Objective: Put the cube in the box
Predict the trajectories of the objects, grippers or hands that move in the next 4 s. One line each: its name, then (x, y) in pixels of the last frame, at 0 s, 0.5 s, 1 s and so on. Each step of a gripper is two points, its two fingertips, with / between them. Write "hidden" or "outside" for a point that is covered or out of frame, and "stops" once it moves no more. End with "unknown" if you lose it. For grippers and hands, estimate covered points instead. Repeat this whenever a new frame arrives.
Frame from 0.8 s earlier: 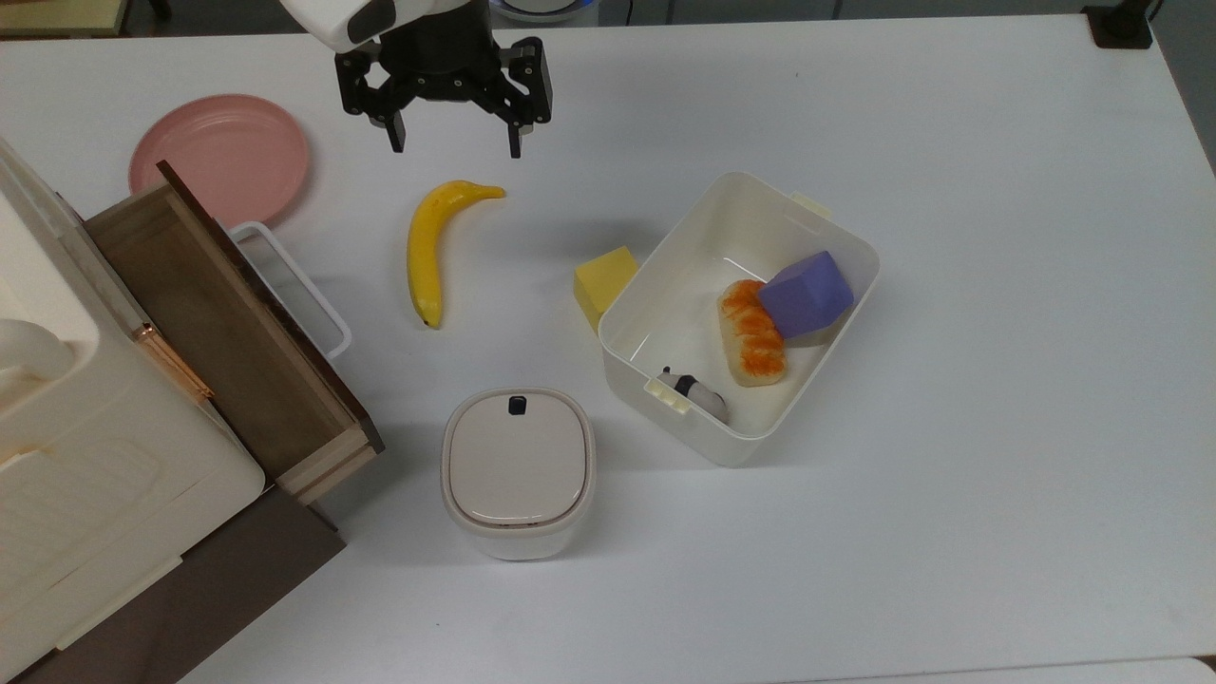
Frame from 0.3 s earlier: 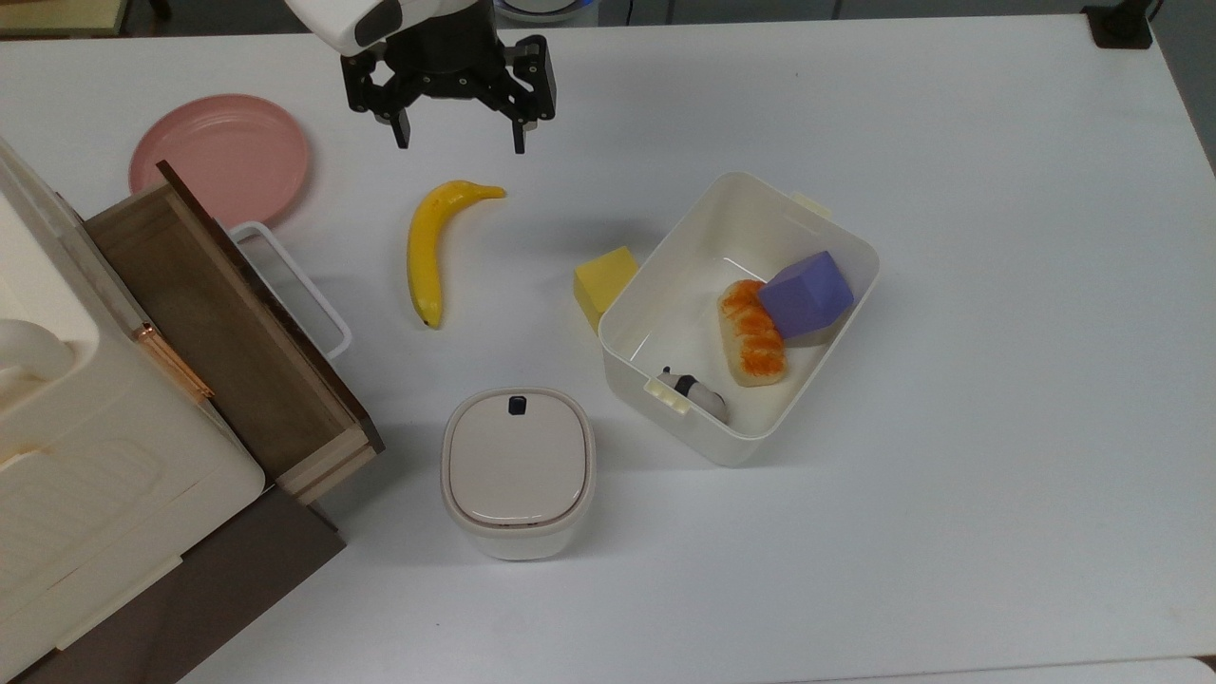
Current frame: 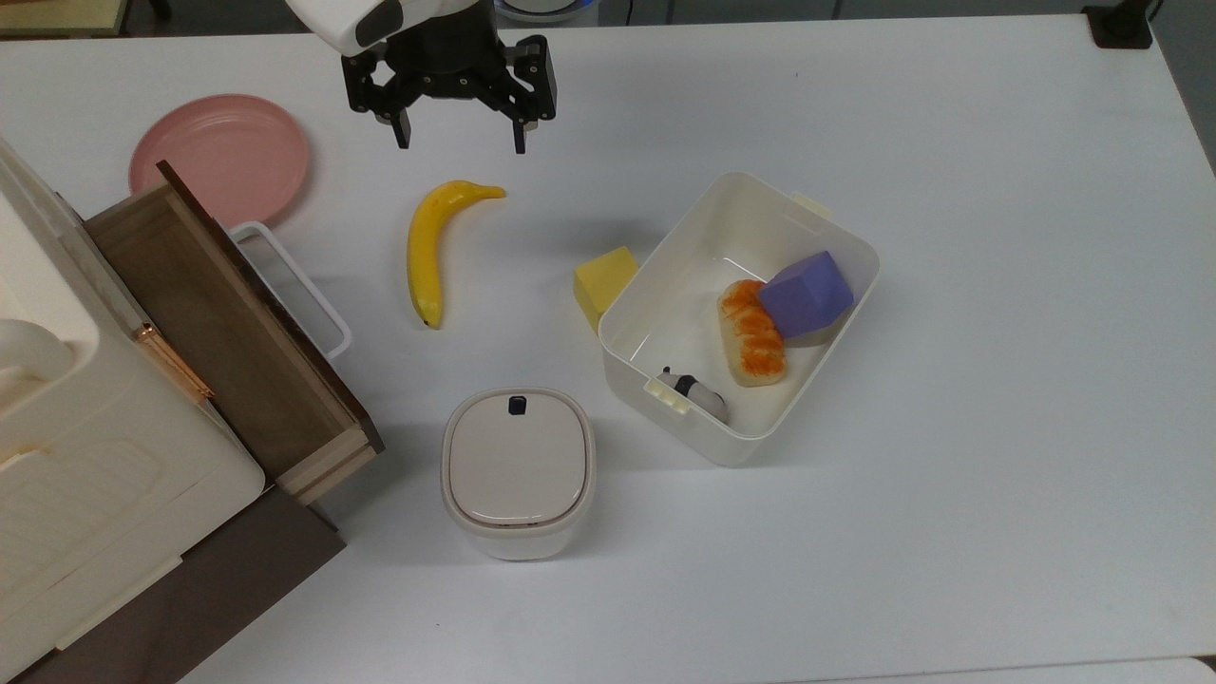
yellow cube: (610, 287) (610, 287) (610, 287) (610, 287) (610, 287) (612, 288) (588, 256) (657, 236) (700, 292)
gripper: (408, 141)/(515, 145) (434, 156)/(538, 154) (490, 229)/(577, 196) (548, 264)/(624, 227) (565, 279)/(634, 241) (587, 290)/(636, 260) (545, 265)/(591, 238) (594, 232)/(650, 202) (699, 260)/(767, 218)

